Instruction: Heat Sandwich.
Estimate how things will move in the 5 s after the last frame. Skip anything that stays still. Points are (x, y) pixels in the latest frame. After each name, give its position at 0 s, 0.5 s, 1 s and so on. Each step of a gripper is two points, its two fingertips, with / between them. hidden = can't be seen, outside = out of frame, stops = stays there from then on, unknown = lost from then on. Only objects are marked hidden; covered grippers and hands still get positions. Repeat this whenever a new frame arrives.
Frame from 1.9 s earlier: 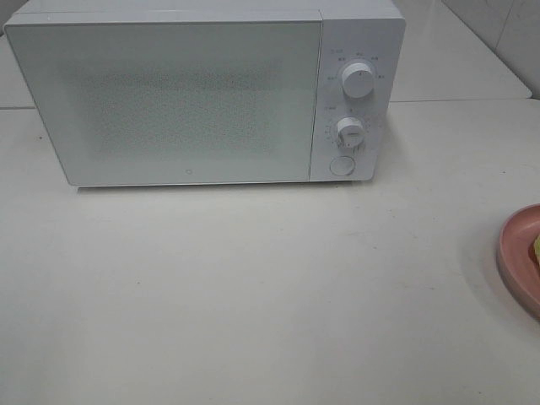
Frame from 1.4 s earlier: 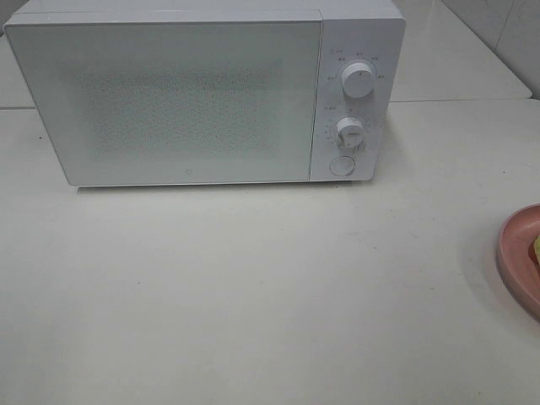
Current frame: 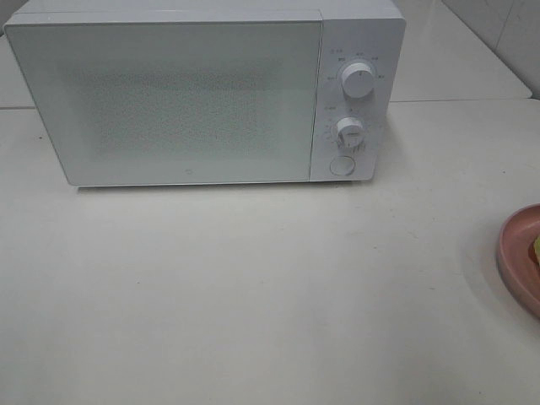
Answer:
black robot gripper: outside (508, 127)/(511, 123) (488, 110)/(494, 105) (449, 129)/(455, 124) (405, 155)/(411, 152) (361, 182)/(367, 181) (361, 173)/(366, 171) (373, 164)/(378, 161) (381, 179)/(383, 175) (373, 193)/(374, 188) (357, 184)/(359, 179)

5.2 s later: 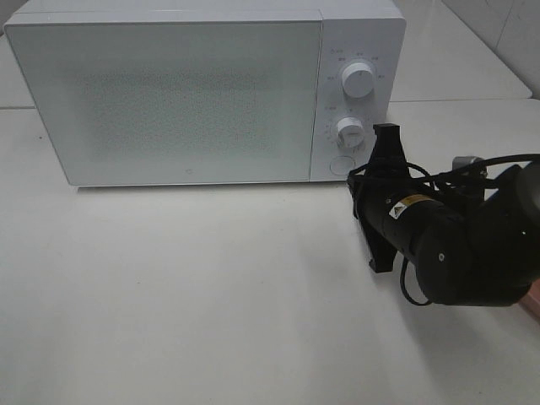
white microwave door: (177, 103) (177, 103) (177, 103) (176, 106) (175, 109) (165, 122) (121, 170) (88, 201) stops
black robot gripper: (351, 181)/(353, 175) (347, 171)/(349, 166) (343, 169)/(345, 164) (341, 168)/(343, 164) (340, 167)/(341, 163) (338, 166)/(340, 162) (338, 166)/(340, 162) (338, 165)/(340, 161) (340, 166)/(342, 162) (342, 181)/(343, 176) (334, 178)/(340, 170)

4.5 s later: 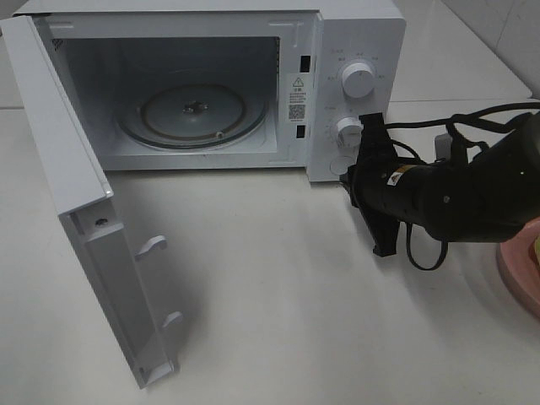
black robot gripper: (342, 181)/(343, 176) (334, 178)/(340, 170) (373, 235)/(383, 230) (418, 269)/(446, 266) (426, 265)/(468, 263) (487, 254)/(528, 251) (486, 272)/(528, 264) (474, 289)/(521, 273) (470, 303)/(523, 283) (500, 299)/(521, 287) (511, 296)/(522, 285)

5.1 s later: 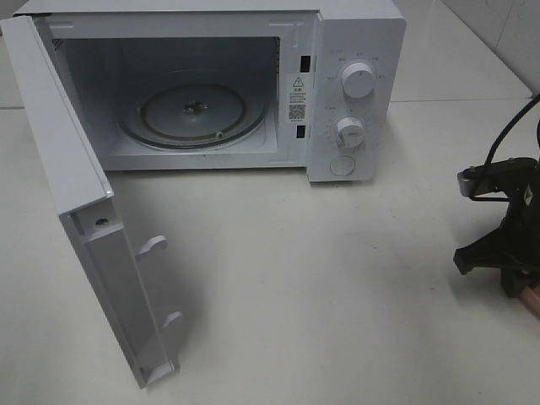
pink plate: (538, 264) (538, 260) (538, 252) (538, 239) (538, 223) (529, 217) (496, 214) (454, 200) (412, 189) (383, 188) (366, 194)
sandwich: hidden hidden hidden hidden hidden (531, 194) (497, 190) (447, 180) (400, 171) (369, 168) (353, 173)
black robot gripper: (511, 295)/(522, 284) (522, 296)/(532, 284) (524, 294)/(533, 282) (525, 283)/(535, 272) (521, 268)/(530, 257) (515, 261)/(521, 249) (501, 258)/(505, 245) (478, 243)/(482, 230) (452, 230)/(456, 216) (435, 228)/(440, 214) (427, 236)/(431, 221)

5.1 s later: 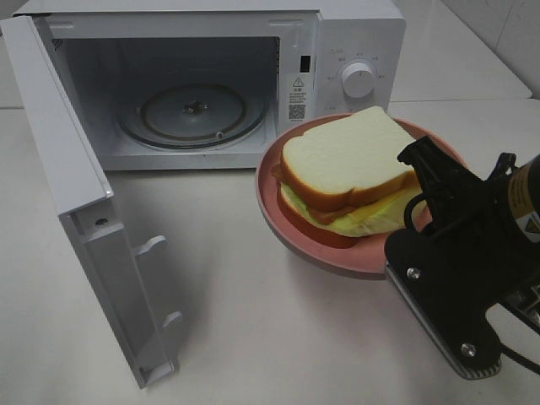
pink plate: (363, 196) (337, 205) (312, 208) (271, 187) (241, 165) (217, 150) (198, 140) (188, 129) (189, 118) (197, 109) (196, 103)
sandwich: (350, 175) (327, 184) (308, 190) (270, 171) (242, 151) (217, 137) (199, 129) (189, 118) (190, 107) (197, 98) (197, 93)
black robot gripper: (425, 237)/(429, 223) (408, 246)/(413, 232) (381, 242)/(385, 228) (333, 213)/(338, 200) (298, 184)/(302, 172) (268, 164)/(271, 153) (245, 151)/(248, 141) (229, 141)/(232, 131) (220, 133)/(223, 124) (216, 130)/(218, 121) (208, 126)/(210, 118)

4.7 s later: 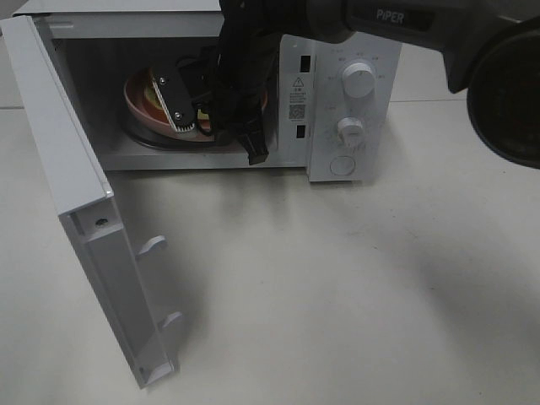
black robot gripper: (211, 124)/(213, 116) (206, 128)/(208, 120) (206, 132)/(207, 124) (202, 143)/(204, 120) (214, 153)/(215, 124) (229, 166)/(230, 135) (249, 182)/(250, 149) (280, 205)/(283, 169) (318, 235)/(325, 196) (359, 258)/(371, 218) (410, 271)/(431, 234)

